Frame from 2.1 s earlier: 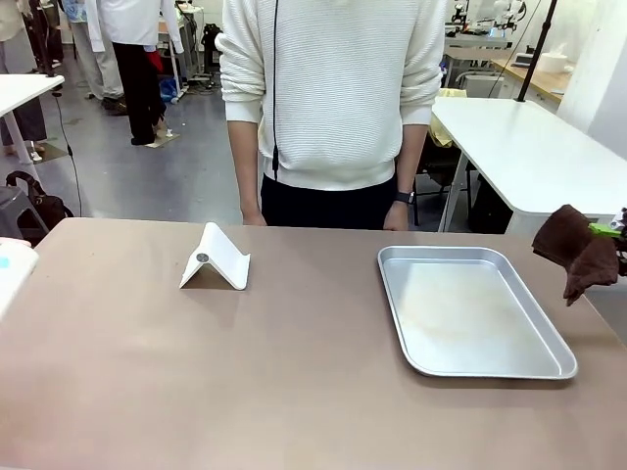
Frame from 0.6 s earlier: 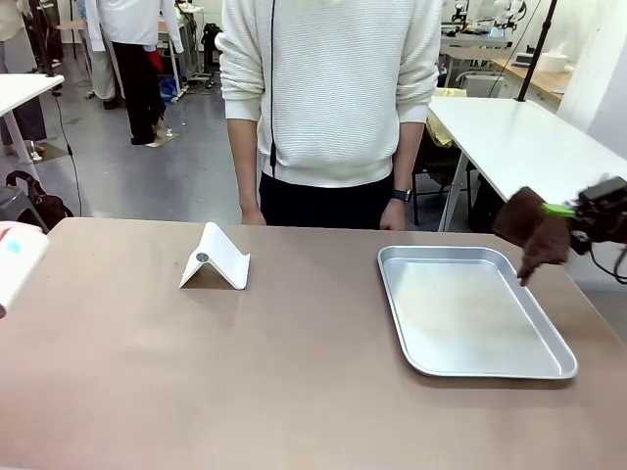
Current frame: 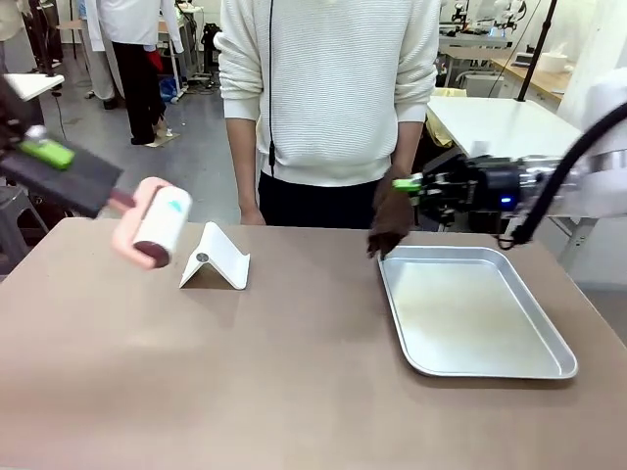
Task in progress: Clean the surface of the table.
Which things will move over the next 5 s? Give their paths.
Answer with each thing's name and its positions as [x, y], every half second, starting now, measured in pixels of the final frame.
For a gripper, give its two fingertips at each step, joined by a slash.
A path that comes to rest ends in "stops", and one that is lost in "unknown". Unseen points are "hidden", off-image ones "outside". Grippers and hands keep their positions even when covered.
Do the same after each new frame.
pink lint roller with black handle: [116, 200] [184, 205] [214, 222] [223, 227] [227, 224] [229, 221] [230, 227] [232, 237] stops
brown cloth: [392, 212] [343, 260] [336, 288] [337, 290] [334, 283] [332, 288] stops
robot's left gripper: [51, 166]/[44, 179] [162, 161]/[150, 169] [198, 195]/[187, 202] [199, 197]/[188, 204] [208, 194]/[197, 200] [216, 192]/[206, 196] [218, 200]/[208, 204] [220, 211]/[210, 215] [224, 215]/[214, 219] stops
robot's right gripper: [403, 188]/[403, 183] [334, 247]/[333, 243] [336, 279]/[333, 275] [340, 278]/[338, 274] [333, 268]/[331, 264] [334, 273]/[331, 269] [340, 285]/[337, 282] stops

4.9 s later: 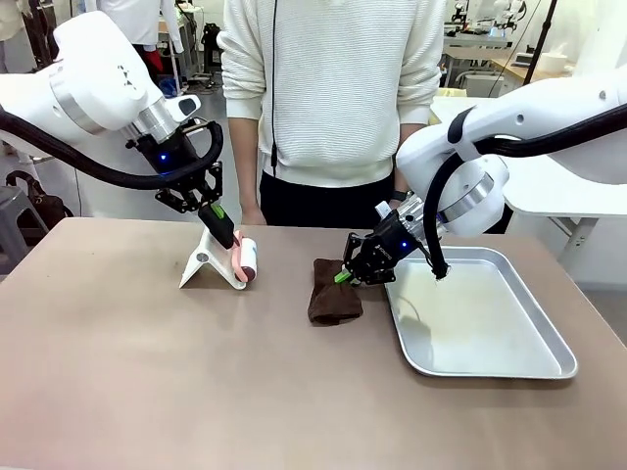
robot's left gripper: [220, 216]/[210, 220] [219, 218]/[209, 222] [218, 218]/[208, 222] [215, 217]/[194, 225] [209, 206]/[172, 221] [209, 199]/[168, 216] [211, 185]/[171, 207] [144, 159]/[116, 203] [50, 177]/[51, 233] [19, 199]/[31, 251] [19, 197]/[31, 249]
robot's right gripper: [340, 285]/[337, 282] [340, 285]/[337, 282] [340, 285]/[337, 282] [352, 292]/[330, 271] [358, 296]/[330, 269] [356, 293]/[328, 266] [363, 286]/[335, 256] [415, 261]/[404, 214] [499, 255]/[504, 201] [530, 251]/[542, 199] [531, 251]/[543, 199]

